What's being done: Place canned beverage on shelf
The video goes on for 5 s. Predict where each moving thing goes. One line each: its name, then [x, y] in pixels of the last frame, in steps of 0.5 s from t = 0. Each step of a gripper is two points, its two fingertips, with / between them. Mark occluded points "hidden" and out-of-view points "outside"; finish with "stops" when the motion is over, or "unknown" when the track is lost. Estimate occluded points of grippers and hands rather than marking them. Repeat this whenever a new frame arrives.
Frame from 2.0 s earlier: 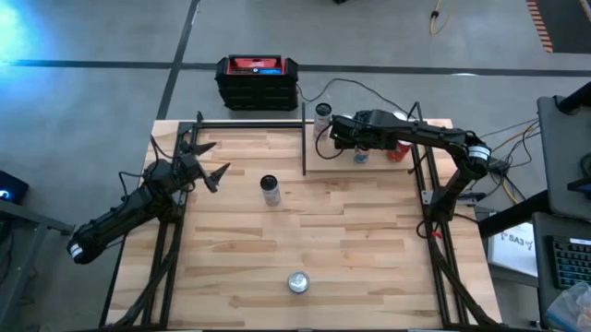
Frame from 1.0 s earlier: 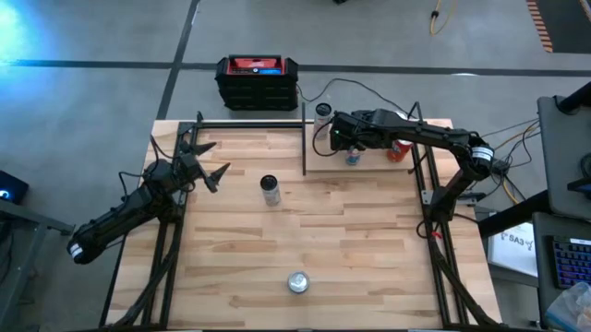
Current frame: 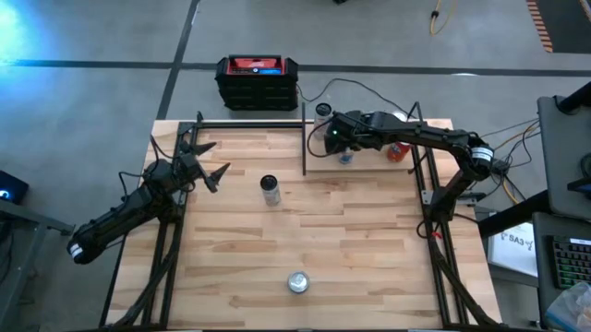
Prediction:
robot's right gripper: [340, 141]/[354, 138] [335, 143]/[347, 138] [332, 145]/[344, 140] [329, 150]/[344, 142] [333, 149]/[349, 144] [335, 148]/[353, 146] [335, 153]/[352, 152] [335, 152]/[351, 150] [335, 149]/[352, 148] [339, 149]/[347, 149] [337, 156]/[342, 156]

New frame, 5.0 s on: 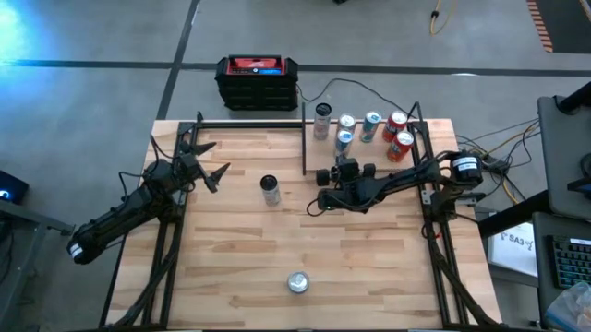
robot's right gripper: [337, 156]/[342, 156] [331, 158]/[347, 157] [328, 158]/[350, 156] [330, 158]/[352, 158] [329, 156]/[351, 156] [332, 149]/[354, 151] [336, 144]/[357, 146] [337, 141]/[358, 144] [335, 139]/[356, 142] stops

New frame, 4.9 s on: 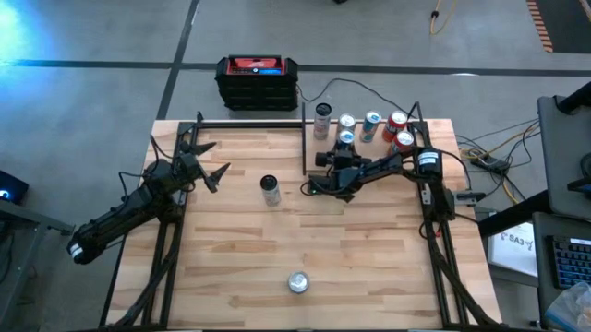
slim blue and silver can: [344, 146] [352, 147] [363, 148] [368, 148] stops
robot's right gripper: [338, 141]/[351, 142] [346, 142]/[359, 143] [357, 145]/[370, 147] [363, 147]/[377, 148] [364, 146]/[378, 148] [366, 147]/[379, 149] [367, 148]/[383, 150] [366, 149]/[382, 152] [362, 147]/[378, 149] stops

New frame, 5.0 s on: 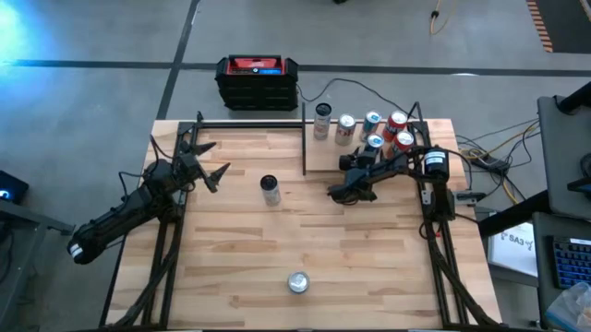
robot's right gripper: [359, 147]/[379, 150] [357, 154]/[378, 156] [353, 167]/[374, 169] [332, 189]/[354, 191] [325, 226]/[349, 229] [309, 260]/[333, 261] [317, 283]/[340, 277] [313, 308]/[335, 299] [297, 298]/[316, 286] [290, 291]/[309, 280] [282, 286]/[302, 274]

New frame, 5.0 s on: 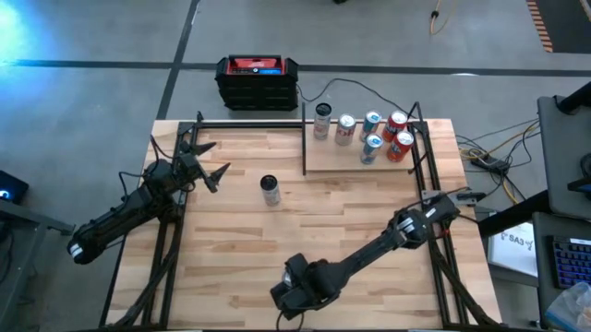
silver soda can: [293, 279] hidden hidden hidden hidden hidden hidden hidden [346, 156] stops
robot's right gripper: [282, 286]/[302, 274] [281, 274]/[302, 265] [288, 272]/[305, 266] [302, 259]/[321, 254] [298, 228]/[317, 226] [301, 196]/[318, 199] [307, 183]/[324, 189] [329, 159]/[346, 166] [337, 149]/[354, 157] stops

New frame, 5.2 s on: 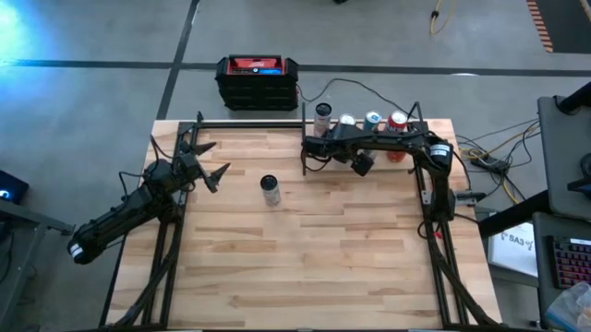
robot's right gripper: [341, 146]/[355, 157] [339, 143]/[354, 153] [336, 144]/[352, 152] [338, 143]/[354, 151] [338, 142]/[357, 152] [337, 142]/[357, 152] [334, 145]/[355, 153] [335, 151]/[357, 158] [335, 171]/[357, 180] [295, 193]/[317, 205] [274, 197]/[298, 196]

